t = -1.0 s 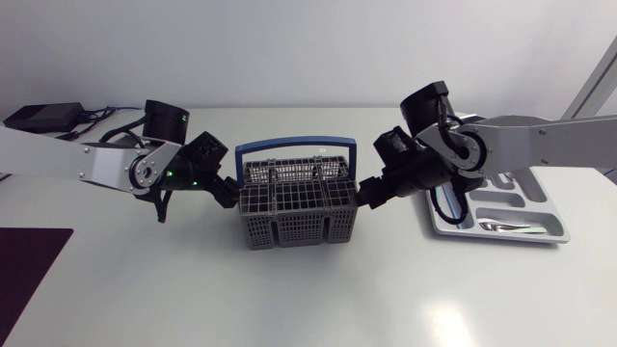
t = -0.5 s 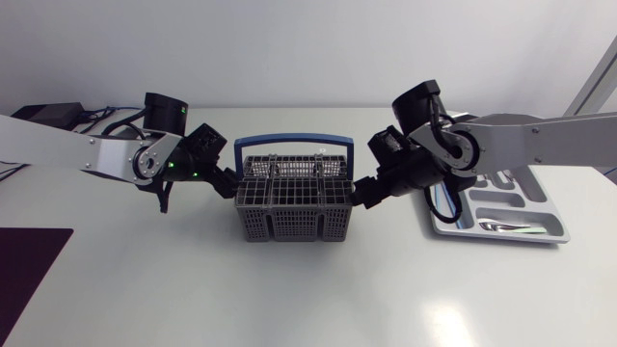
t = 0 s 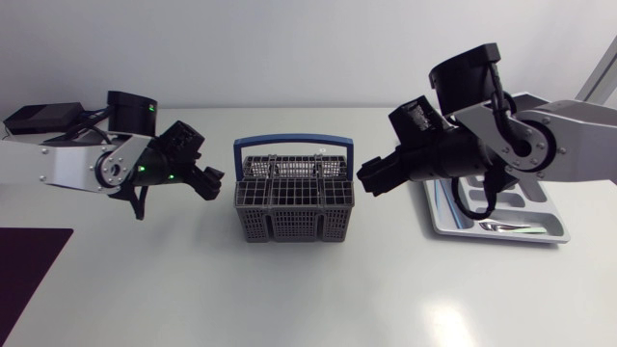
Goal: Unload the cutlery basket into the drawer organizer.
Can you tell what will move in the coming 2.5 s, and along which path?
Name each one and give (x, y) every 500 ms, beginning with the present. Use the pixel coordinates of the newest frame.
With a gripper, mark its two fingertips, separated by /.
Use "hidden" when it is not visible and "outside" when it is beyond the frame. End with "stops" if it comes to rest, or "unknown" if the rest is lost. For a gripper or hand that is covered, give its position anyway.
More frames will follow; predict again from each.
robot's left gripper: (201, 160)/(228, 185) (183, 148)/(215, 176) (160, 127)/(200, 158) (113, 123)/(164, 155) (74, 134)/(133, 161) (70, 167)/(128, 184)
robot's right gripper: (355, 178)/(383, 165) (338, 194)/(365, 180) (366, 149)/(407, 129) (444, 147)/(494, 128) (473, 166)/(529, 146) (486, 194)/(545, 176)

